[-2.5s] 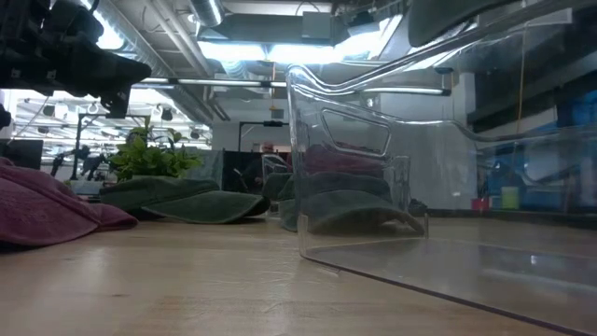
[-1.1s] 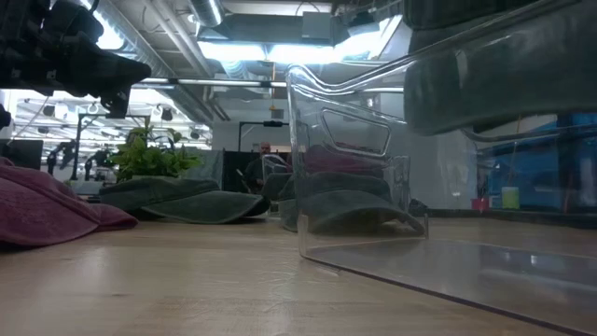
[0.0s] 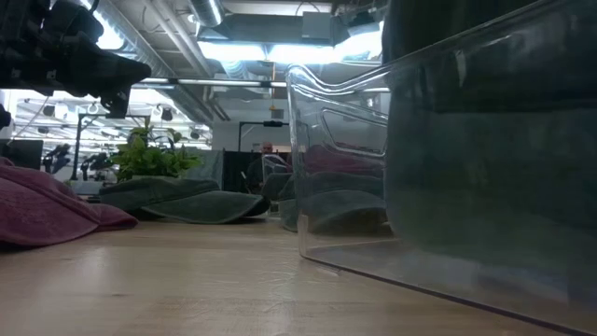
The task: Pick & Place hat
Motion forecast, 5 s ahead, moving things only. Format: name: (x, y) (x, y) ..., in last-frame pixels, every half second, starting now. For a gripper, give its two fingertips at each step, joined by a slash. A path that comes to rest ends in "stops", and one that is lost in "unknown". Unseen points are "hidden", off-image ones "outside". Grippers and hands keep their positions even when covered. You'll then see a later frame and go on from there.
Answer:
dark green baseball cap: (498, 116) (493, 135) stops

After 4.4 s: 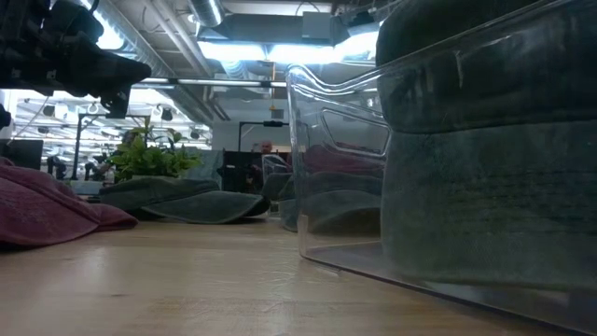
robot's right gripper: outside outside (373, 4)/(368, 14) (347, 37)/(343, 47) (335, 78)/(332, 86) (331, 111)/(328, 116) (331, 152)/(326, 154) (329, 171)/(323, 173) (326, 171)/(318, 175) (318, 165)/(308, 169) (316, 172)/(310, 172)

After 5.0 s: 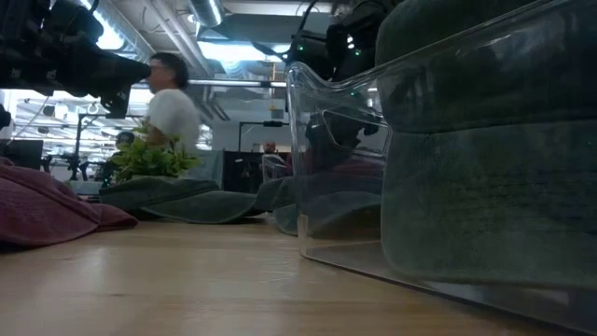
robot's right gripper: (316, 172)/(310, 172) (319, 198)/(312, 196) (325, 206)/(319, 200) (329, 208)/(322, 202) (324, 207)/(319, 204) (321, 204)/(320, 204) (323, 205)/(320, 202) (322, 183)/(317, 180) (327, 194)/(320, 192) (322, 201)/(316, 198) (327, 215)/(319, 208)

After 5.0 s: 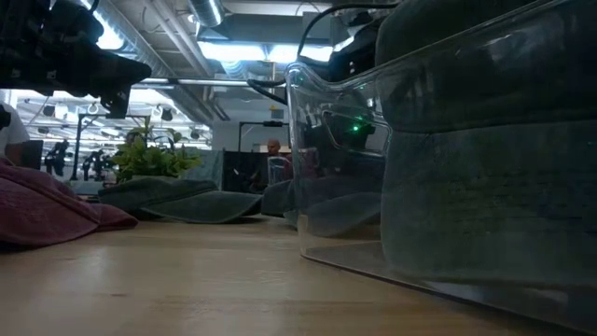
dark green baseball cap: (337, 203) (336, 204) (337, 205) (336, 202) (330, 195) (319, 183) (309, 162) (299, 141) (297, 118) (309, 89) (323, 58)
robot's right gripper: (327, 215)/(319, 208) (323, 213)/(321, 212) (326, 213)/(325, 213) (324, 200)/(323, 200) (313, 169)/(312, 169) (306, 137)/(306, 138) (301, 115)/(302, 117) (292, 78)/(292, 81) (302, 50)/(302, 52) (312, 22)/(313, 25) outside/(330, 1)

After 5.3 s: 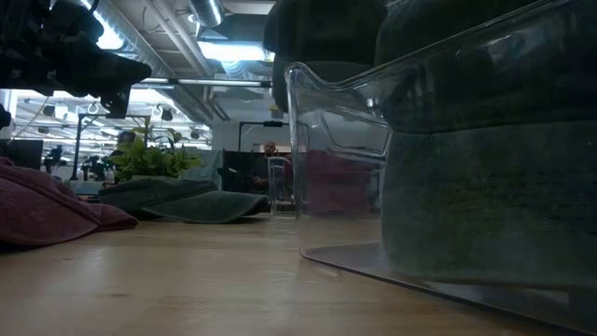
dark green baseball cap: (330, 44) (343, 17) (378, 11) (393, 7) (387, 3) hidden hidden hidden (518, 3) (509, 21) (498, 44)

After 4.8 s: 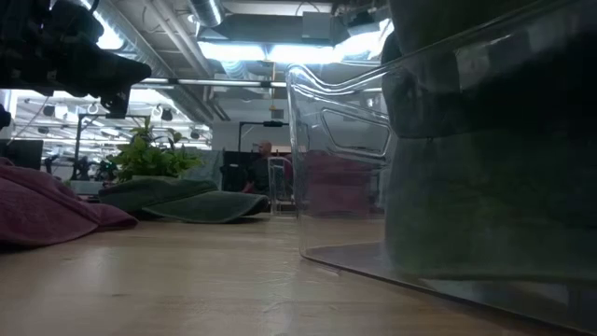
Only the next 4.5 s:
dark green baseball cap: (504, 33) (490, 61) (487, 93) (488, 96) stops

